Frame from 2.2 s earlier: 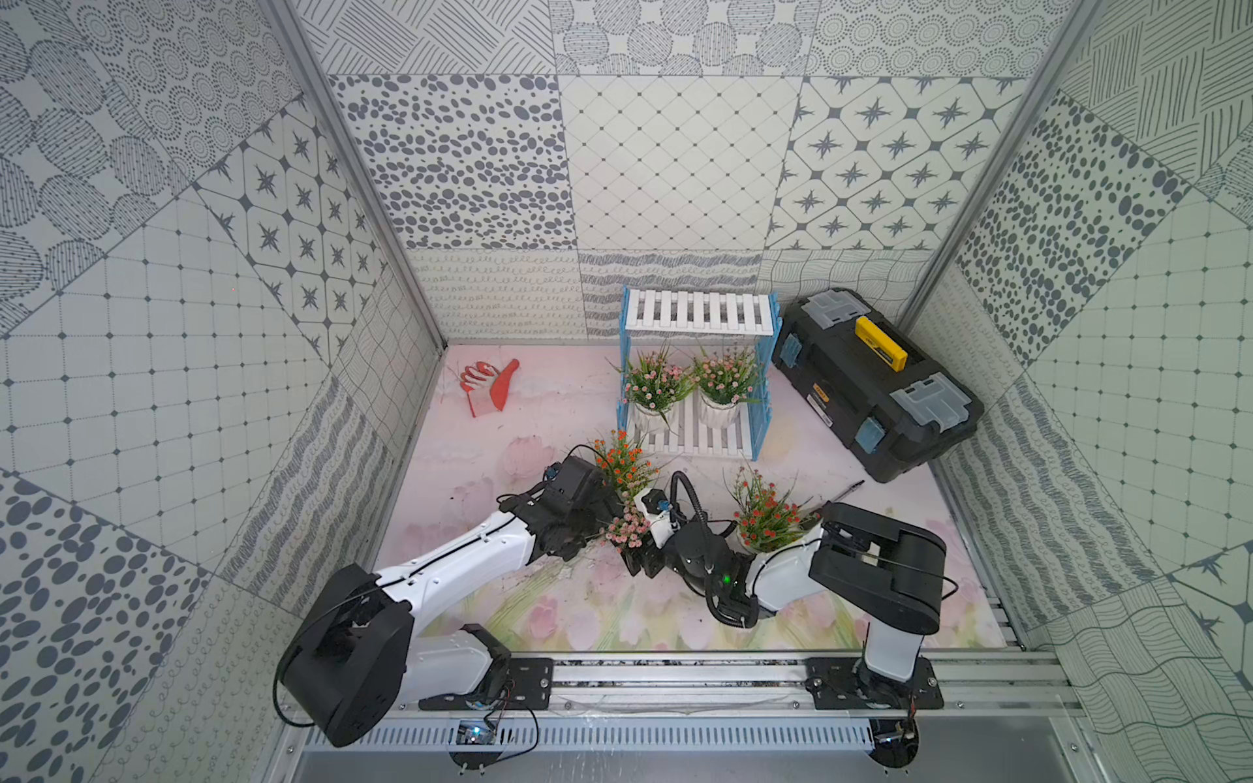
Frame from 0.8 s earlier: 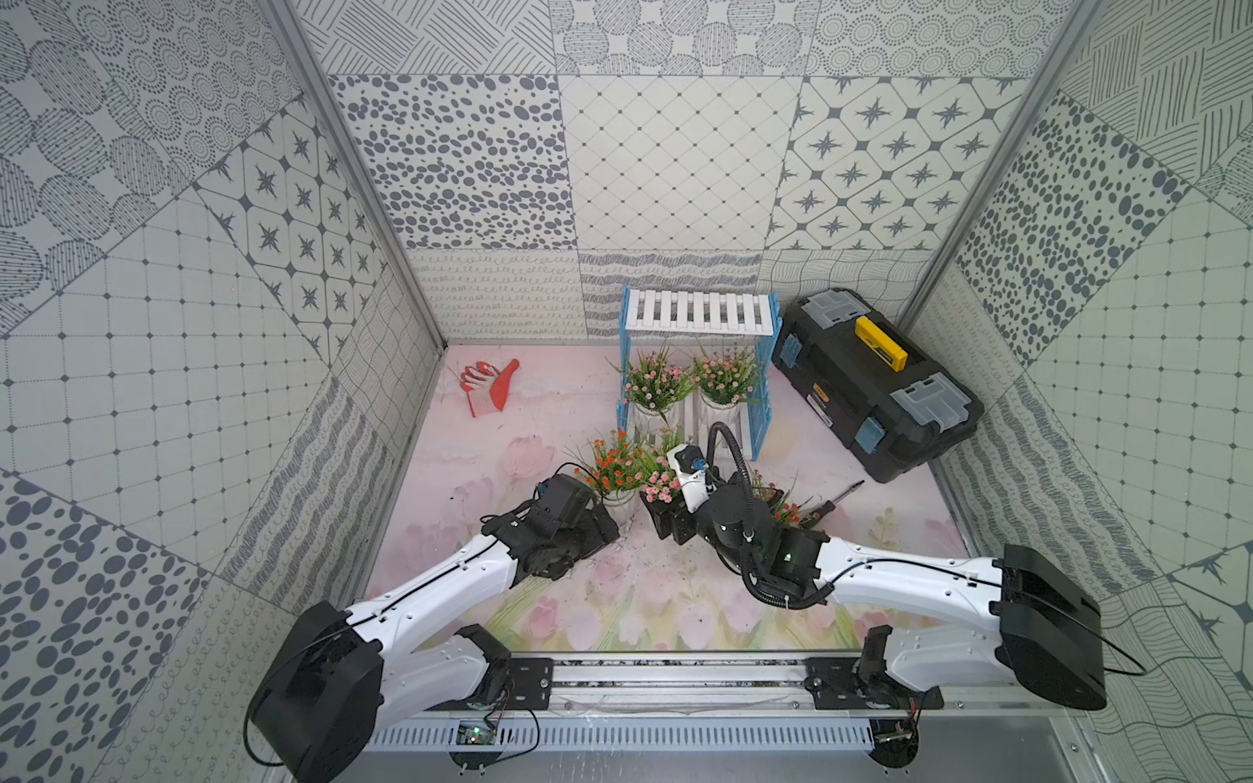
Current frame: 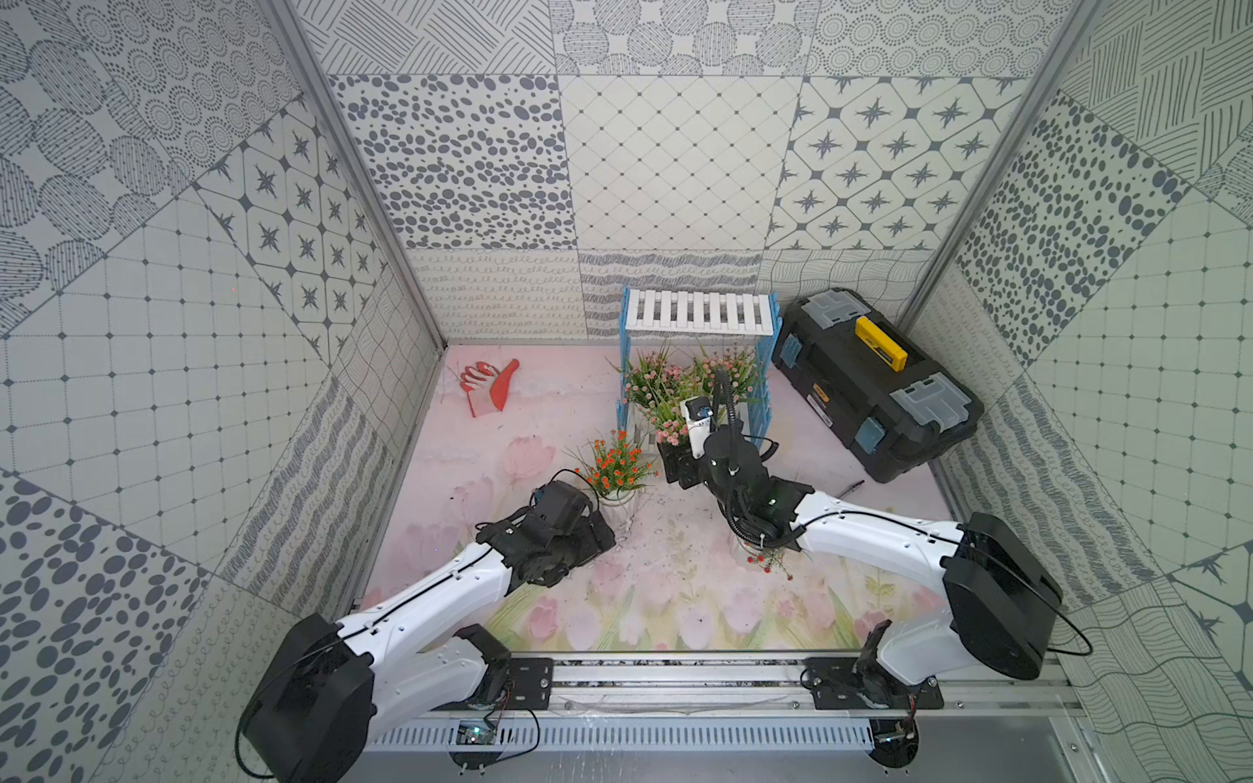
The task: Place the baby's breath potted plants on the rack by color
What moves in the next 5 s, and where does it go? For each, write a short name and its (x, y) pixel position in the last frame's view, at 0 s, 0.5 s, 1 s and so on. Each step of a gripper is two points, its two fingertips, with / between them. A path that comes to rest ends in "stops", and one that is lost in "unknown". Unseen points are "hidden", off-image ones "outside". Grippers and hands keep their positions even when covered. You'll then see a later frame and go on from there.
pink flower potted plant: (673, 427) (677, 411) (677, 404) (677, 400) (679, 396) (679, 395) (680, 398) stops
robot's right gripper: (658, 442)/(698, 426) (657, 424)/(695, 412) (662, 410)/(701, 401) (666, 412)/(704, 404) (670, 401)/(708, 396) (669, 398)/(706, 394) (664, 409)/(707, 405) (665, 415)/(708, 409) (662, 423)/(704, 414) (667, 423)/(708, 413) (678, 433)/(717, 423)

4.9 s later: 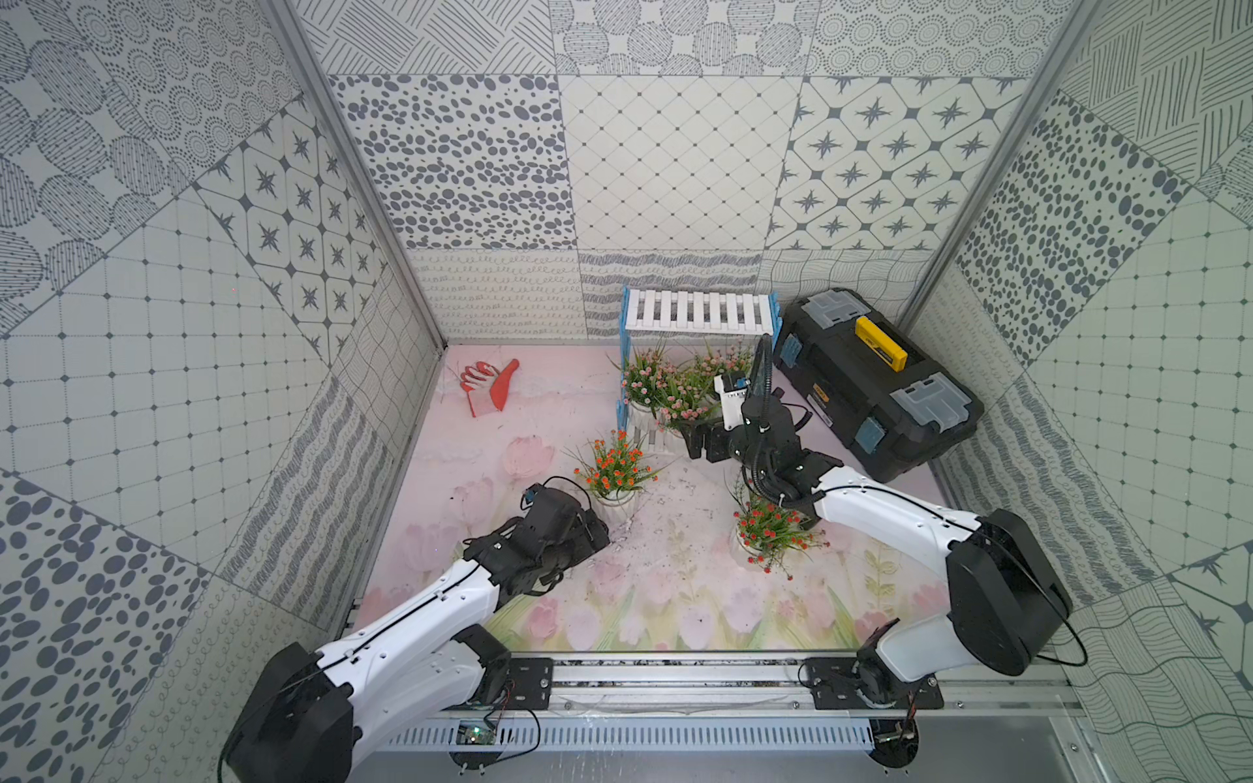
robot's left gripper: (564, 555)/(605, 529) (565, 555)/(606, 529) (566, 552)/(606, 526) (564, 553)/(605, 529) (568, 542)/(614, 538) (587, 521)/(632, 533) (594, 501)/(640, 513) (589, 483)/(635, 491) (595, 471)/(640, 478) stops
robot's right gripper: (678, 426)/(719, 416) (667, 466)/(697, 460) (665, 454)/(693, 451) (669, 447)/(704, 443) (663, 445)/(697, 431) (678, 437)/(709, 425) (686, 435)/(713, 420) (687, 442)/(714, 426) stops

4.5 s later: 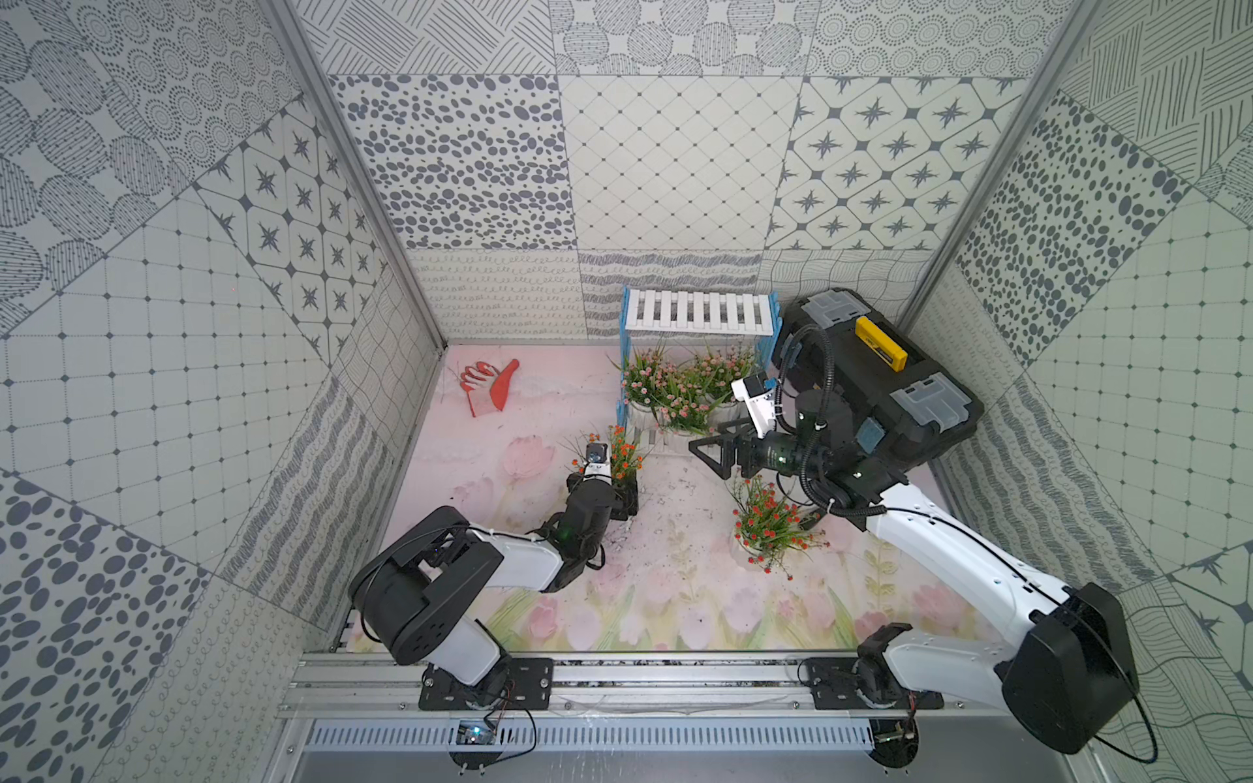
orange flower potted plant: (613, 466) (611, 451) (609, 437) (624, 384) (641, 325) (653, 291) (665, 269) (669, 255) stops
robot's left gripper: (595, 469)/(635, 473) (593, 468)/(632, 473) (590, 445)/(632, 448) (602, 394)/(646, 399) (615, 330)/(659, 336) (630, 298)/(672, 307) (641, 275)/(682, 285) (647, 254)/(687, 265) (647, 261)/(685, 272) stops
robot's right gripper: (690, 446)/(716, 429) (692, 447)/(719, 430) (719, 423)/(757, 410) (754, 419)/(797, 421) (758, 428)/(800, 430) (756, 435)/(797, 437) (753, 436)/(793, 435) (751, 435)/(790, 435) (749, 441)/(787, 440) stops

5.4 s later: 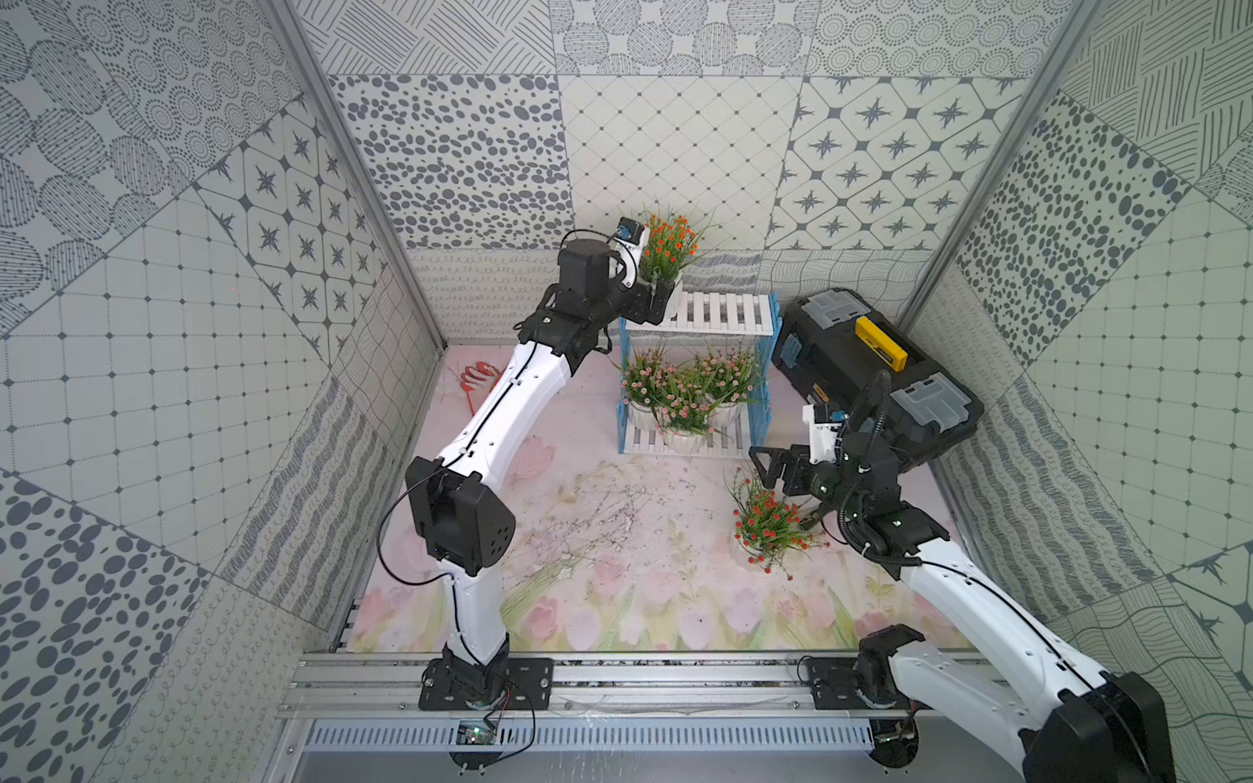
red flower potted plant: (769, 525) (769, 525) (769, 525) (769, 525) (769, 525) (769, 525) (771, 525) (774, 526) (782, 529) (790, 530) (796, 529)
robot's left gripper: (627, 267)/(673, 285) (613, 359)/(655, 379) (670, 479)/(694, 516) (713, 514)/(729, 558) (731, 507)/(751, 553) (743, 507)/(763, 555) (747, 517)/(766, 564) (755, 516)/(774, 562) (771, 516)/(788, 562) (787, 517)/(802, 563) (796, 519)/(810, 562)
robot's right gripper: (750, 450)/(789, 448) (774, 406)/(816, 409) (795, 399)/(832, 410) (792, 407)/(827, 417) stops

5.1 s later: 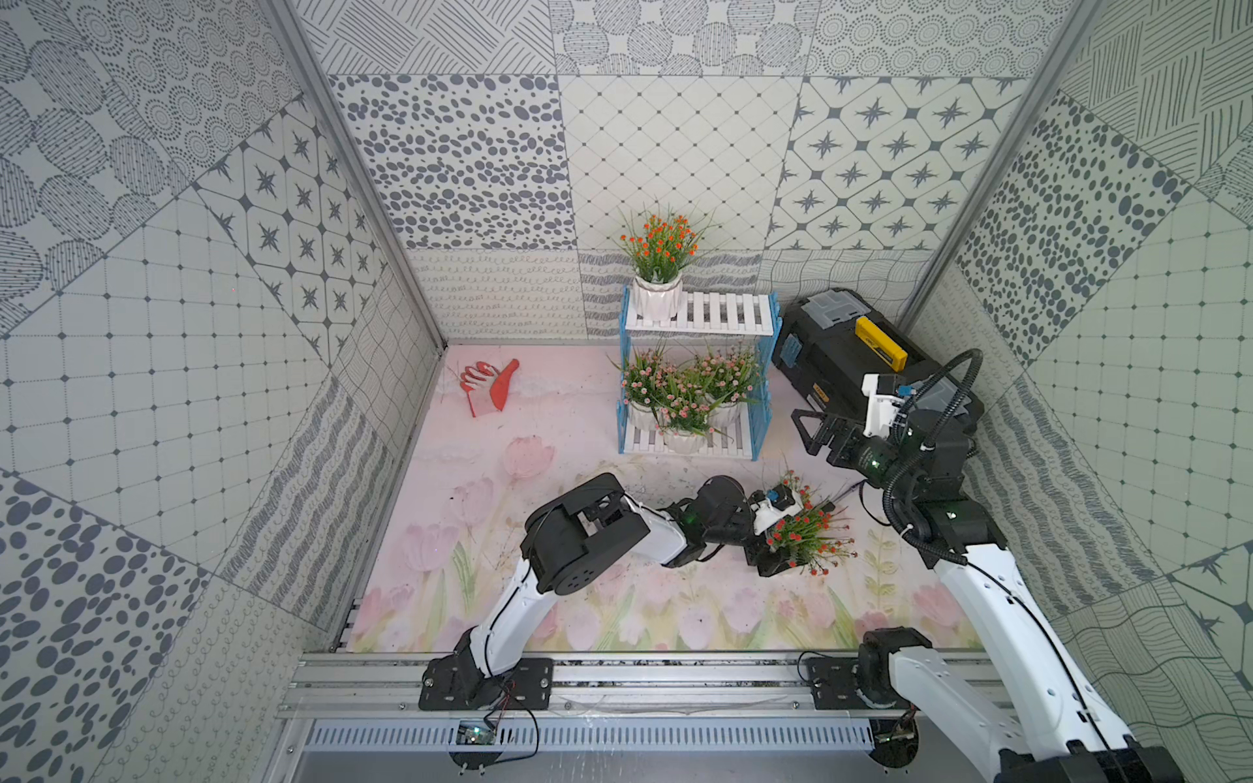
red flower potted plant: (797, 529) (791, 529) (775, 513) (758, 479) (759, 438) (748, 368) (739, 316) (741, 285) (745, 268) stops
robot's left gripper: (797, 519)/(811, 562) (789, 517)/(806, 559) (760, 497)/(787, 533) (731, 467)/(767, 495) (729, 425)/(771, 450) (716, 356)/(762, 376) (712, 305)/(757, 323) (714, 281)/(756, 299) (720, 260)/(761, 277) stops
robot's right gripper: (794, 413)/(828, 421) (795, 414)/(830, 421) (796, 415)/(832, 423) (815, 406)/(856, 418) (824, 410)/(868, 425) (825, 419)/(870, 436) (817, 429)/(861, 445) (810, 432)/(852, 447) (801, 433)/(842, 446) stops

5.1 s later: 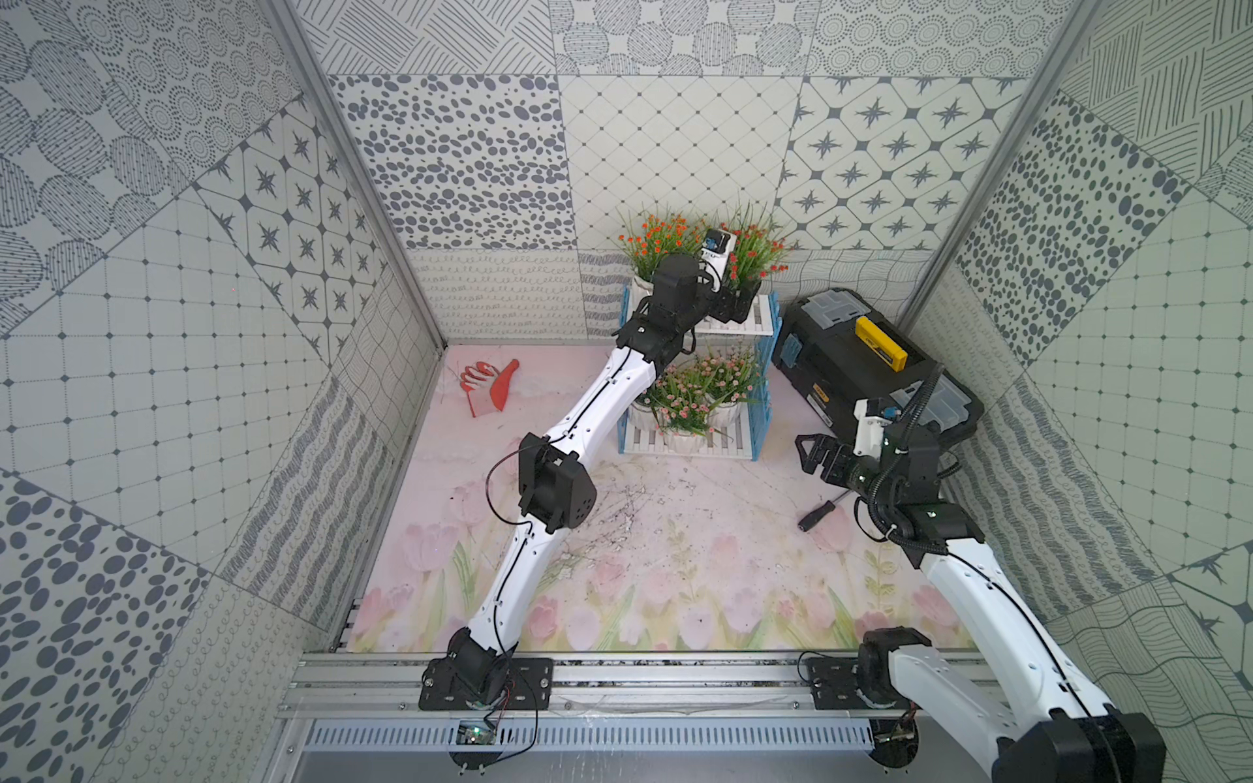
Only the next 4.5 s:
robot's left gripper: (719, 263)/(761, 282) (719, 262)/(762, 282) (716, 263)/(759, 283) (716, 267)/(761, 286) (711, 279)/(756, 298) (686, 326)/(731, 349) (528, 408)/(578, 407) (489, 469)/(535, 466) (493, 463)/(538, 462) (489, 457)/(535, 454)

